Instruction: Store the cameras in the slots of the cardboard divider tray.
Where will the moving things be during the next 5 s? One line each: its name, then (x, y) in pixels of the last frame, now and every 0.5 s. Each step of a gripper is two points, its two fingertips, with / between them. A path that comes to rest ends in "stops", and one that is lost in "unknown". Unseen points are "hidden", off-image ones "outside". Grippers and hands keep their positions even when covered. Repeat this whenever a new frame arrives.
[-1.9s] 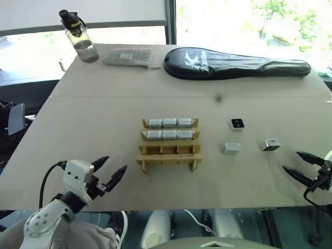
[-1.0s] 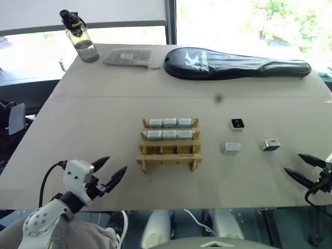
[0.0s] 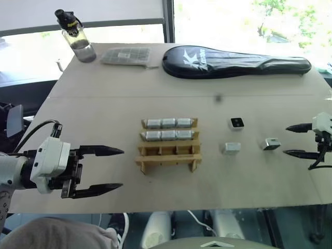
small silver camera with black face: (271, 145) (258, 138) (245, 130) (214, 121) (148, 136) (143, 147) (147, 150) (149, 152) stops
left gripper: (125, 152)/(123, 184) (119, 150)/(119, 181) (113, 148)/(115, 179) (106, 144)/(110, 173) (96, 140)/(102, 166) (98, 138)/(103, 164) (98, 138)/(103, 164) (99, 137)/(105, 163) (103, 136)/(107, 162) (106, 135)/(110, 161) (105, 137)/(109, 163)
right gripper: (285, 129)/(282, 151) (268, 125)/(266, 143) (251, 122)/(249, 134) (217, 115)/(216, 123) (153, 132)/(151, 140) (148, 141)/(146, 150) (150, 144)/(149, 155) (167, 137)/(165, 153) (229, 134)/(228, 149) (238, 138)/(239, 153) (233, 138)/(235, 153)

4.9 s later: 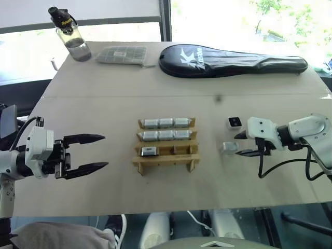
small silver camera: (229, 147) (229, 147) (212, 141) (179, 146) (165, 152) stops
small silver camera with black face: (234, 123) (234, 123) hidden hidden hidden hidden (234, 123) (234, 124) (235, 124) (230, 118) (208, 112)
left gripper: (105, 137)/(109, 163) (105, 137)/(109, 162) (105, 135)/(109, 161) (107, 135)/(110, 160) (108, 136)/(112, 161) (108, 137)/(112, 162) (110, 133)/(114, 158) (112, 132)/(115, 157) (111, 134)/(114, 159) (118, 127)/(121, 152) (162, 104)/(168, 123)
right gripper: (233, 137)/(235, 153) (232, 140)/(233, 152) (216, 136)/(217, 145) (184, 140)/(185, 150) (170, 142)/(170, 157) (170, 136)/(171, 159) (209, 114)/(206, 136) (234, 110)/(231, 130) (234, 116)/(232, 131) (230, 112)/(228, 126) (205, 103)/(206, 118)

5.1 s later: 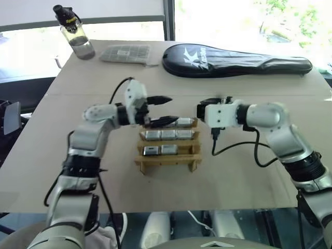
small silver camera with black face: (203, 111) (191, 104) (189, 110) (187, 111) (187, 112) (188, 122) (190, 132) (191, 139) (187, 143) (186, 146) (186, 148)
left gripper: (173, 99)/(179, 117) (184, 98)/(192, 112) (183, 98)/(192, 112) (183, 104)/(190, 115) (183, 107)/(188, 113) (185, 117)/(189, 124) (186, 127)/(190, 135) (187, 133)/(190, 143) (184, 137)/(187, 147) (171, 137)/(176, 151) (156, 137)/(163, 153)
right gripper: (200, 102)/(201, 117) (187, 96)/(189, 111) (182, 102)/(187, 117) (181, 105)/(186, 117) (181, 105)/(186, 117) (214, 123)/(219, 142) (248, 140)/(252, 167) (271, 150)/(275, 182) (273, 146)/(275, 178) (274, 145)/(275, 175) (276, 145)/(274, 172)

